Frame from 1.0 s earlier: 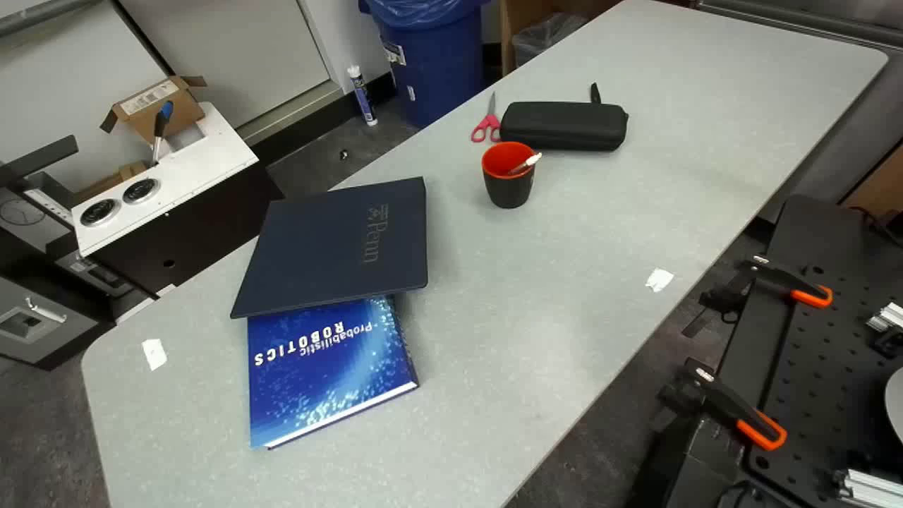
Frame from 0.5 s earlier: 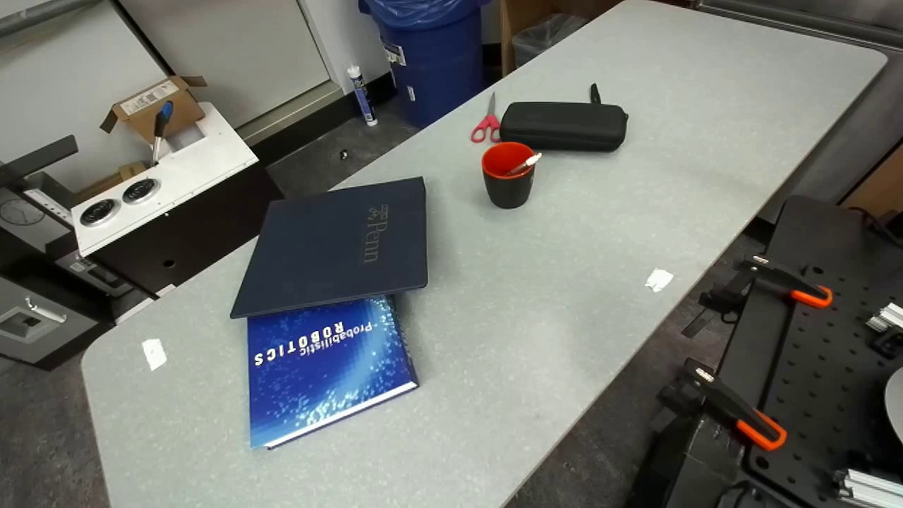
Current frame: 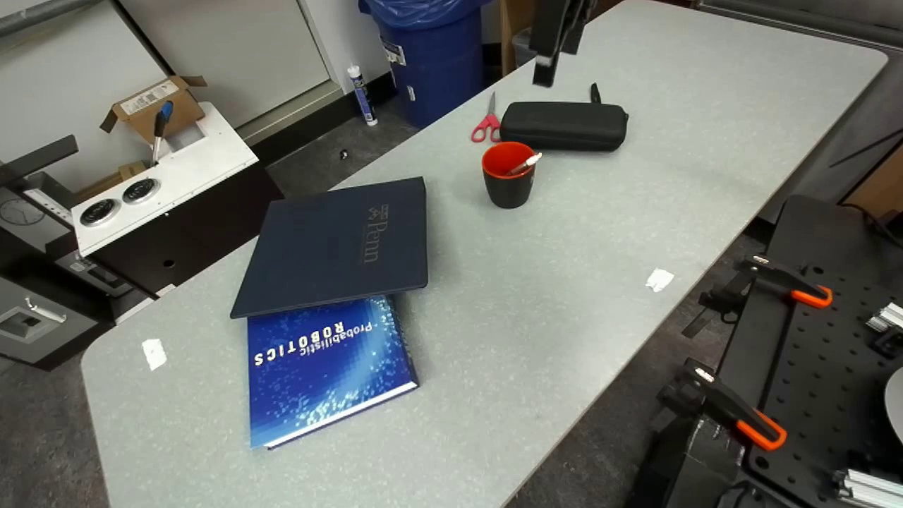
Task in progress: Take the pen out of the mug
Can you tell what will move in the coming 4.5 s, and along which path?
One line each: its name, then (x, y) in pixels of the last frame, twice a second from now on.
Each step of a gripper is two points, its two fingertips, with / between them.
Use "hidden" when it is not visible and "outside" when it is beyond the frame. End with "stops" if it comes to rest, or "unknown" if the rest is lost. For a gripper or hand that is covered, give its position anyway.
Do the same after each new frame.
white and silver pen: (518, 169) (518, 169) (518, 169) (518, 169) (518, 170) (516, 167) (519, 161) (520, 174) (511, 213) (504, 244)
black robot gripper: (542, 85)/(569, 51) (528, 114)/(555, 80) (517, 143)/(544, 109) (520, 164)/(547, 131) (524, 168)/(538, 149) (529, 160)/(533, 155) (537, 153)/(539, 147) (545, 165)/(544, 153) (530, 201)/(529, 180) (518, 230)/(516, 202)

